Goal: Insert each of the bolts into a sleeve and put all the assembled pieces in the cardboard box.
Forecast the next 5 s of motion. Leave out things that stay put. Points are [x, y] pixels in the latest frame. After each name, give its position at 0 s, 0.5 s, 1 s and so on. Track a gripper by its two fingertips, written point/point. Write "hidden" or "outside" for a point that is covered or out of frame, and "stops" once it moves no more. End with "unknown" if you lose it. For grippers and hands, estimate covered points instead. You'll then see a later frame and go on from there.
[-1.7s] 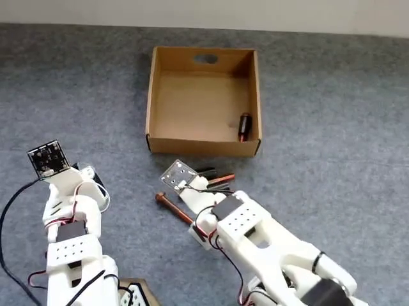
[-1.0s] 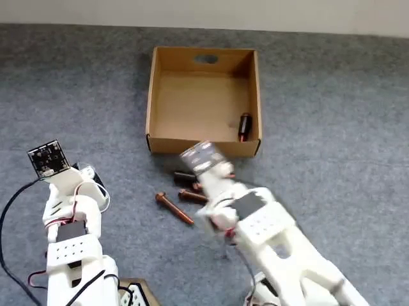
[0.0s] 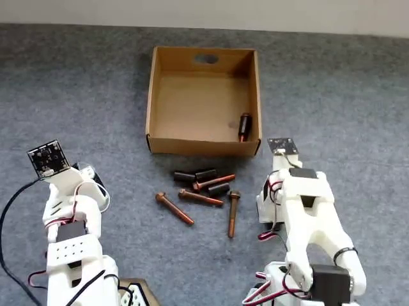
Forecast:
copper bolt: [174, 208] [174, 208] [174, 208] [174, 208] [174, 208] [174, 208] [173, 209] [173, 211] [172, 212] [163, 211] [152, 210]
left gripper: [88, 186]/[95, 184] [89, 186]/[95, 184] [93, 181]/[100, 180] [115, 178]/[123, 179] [138, 186]/[149, 185] [146, 196]/[162, 189] [153, 202]/[168, 193] [156, 205]/[168, 197] [160, 208]/[168, 202] [155, 206]/[162, 202] [147, 202]/[155, 201]
right gripper: [268, 218]/[280, 217] [270, 222]/[281, 220] [263, 207]/[275, 206] [256, 190]/[268, 190] stops

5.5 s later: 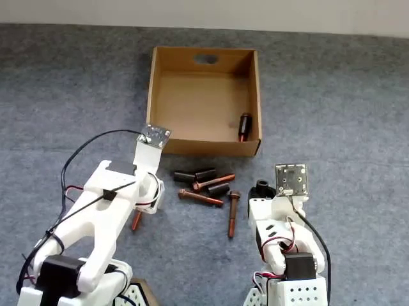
black sleeve: [262, 187] [262, 188] [261, 190] [253, 179] [240, 161] [231, 154] [230, 154] hidden hidden hidden hidden
copper bolt: [141, 209] [139, 205] [138, 200] [137, 177] [137, 142] [184, 117] [211, 118] [227, 119] [229, 124] [235, 123] [233, 133]
left gripper: [139, 198]/[148, 201] [138, 194]/[147, 196] [137, 189]/[145, 192] [137, 168]/[146, 171] [137, 135]/[147, 138] [184, 109]/[196, 113] [212, 111]/[224, 114] [226, 111]/[238, 114] [228, 116]/[240, 119] [233, 114]/[245, 118] [231, 126]/[242, 129]
right gripper: [256, 189]/[268, 189] [255, 190]/[268, 189] [255, 191]/[268, 190] [246, 180]/[261, 179] [231, 161]/[248, 159] [222, 155]/[240, 152] stops

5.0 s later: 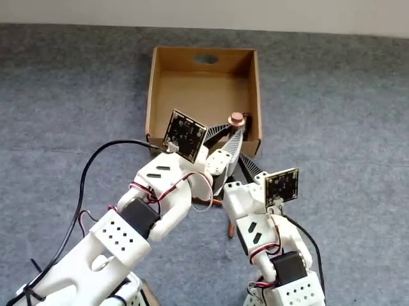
black sleeve: hidden hidden [231, 156] [233, 156] [245, 159] [275, 125] hidden hidden [224, 111] [225, 119] hidden
copper bolt: [233, 133] [230, 147] [230, 155] [233, 157] [244, 160] [273, 126] [242, 94] [231, 103] [224, 115] [225, 122] [226, 126]
left gripper: [231, 126]/[242, 129] [223, 141]/[235, 145] [206, 149]/[226, 158] [146, 164]/[165, 169] [105, 190]/[120, 190] [111, 193]/[127, 194] stops
right gripper: [220, 155]/[239, 152] [220, 155]/[238, 153] [221, 155]/[240, 153] [223, 154]/[242, 152] [235, 158]/[253, 157] [266, 122]/[288, 120] [237, 93]/[251, 91] [224, 100]/[238, 98] [218, 112]/[230, 111] [218, 122]/[232, 120] [218, 124]/[233, 122]

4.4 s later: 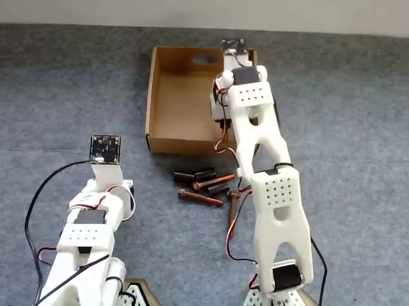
black sleeve: [225, 119] hidden hidden [233, 128] stops
copper bolt: [225, 121] [226, 125] [227, 129] [232, 130] stops
right gripper: [219, 121]/[231, 120] [218, 123]/[233, 122] [217, 126]/[234, 124] [229, 103]/[247, 103] [250, 118]/[269, 118] [239, 156]/[256, 154] [218, 198]/[233, 191] [215, 200]/[229, 193] [212, 193]/[226, 185] stops

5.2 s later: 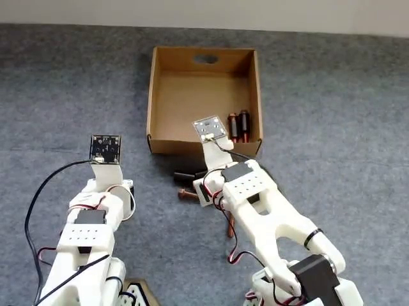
right gripper: [213, 196]/[226, 188] [213, 198]/[224, 189] [214, 197]/[225, 190] [215, 197]/[225, 191] [228, 195]/[238, 191] [267, 192]/[279, 191] [275, 215]/[287, 215] [272, 220]/[281, 214] [273, 221]/[280, 211] [273, 220]/[279, 211] [269, 217]/[280, 214]

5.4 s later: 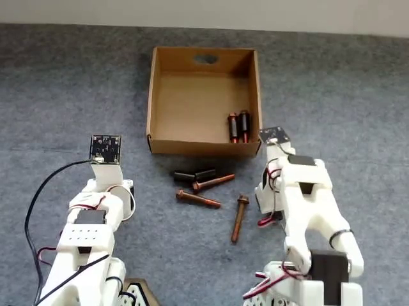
copper bolt: [198, 199] [199, 200] [199, 200] [199, 200] [199, 200] [199, 200] [199, 200] [199, 199] [200, 198] [199, 197] [190, 198]
left gripper: [111, 193]/[127, 194] [111, 193]/[127, 194] [122, 190]/[137, 192] [133, 187]/[148, 191] [144, 184]/[159, 189] [151, 188]/[166, 195] [158, 193]/[172, 200] [164, 194]/[178, 202] [168, 190]/[182, 197] [172, 188]/[184, 194] [174, 188]/[182, 193]
right gripper: [269, 218]/[280, 215] [274, 222]/[285, 219] [272, 216]/[283, 214] [269, 210]/[281, 208] [267, 203]/[279, 203] stops

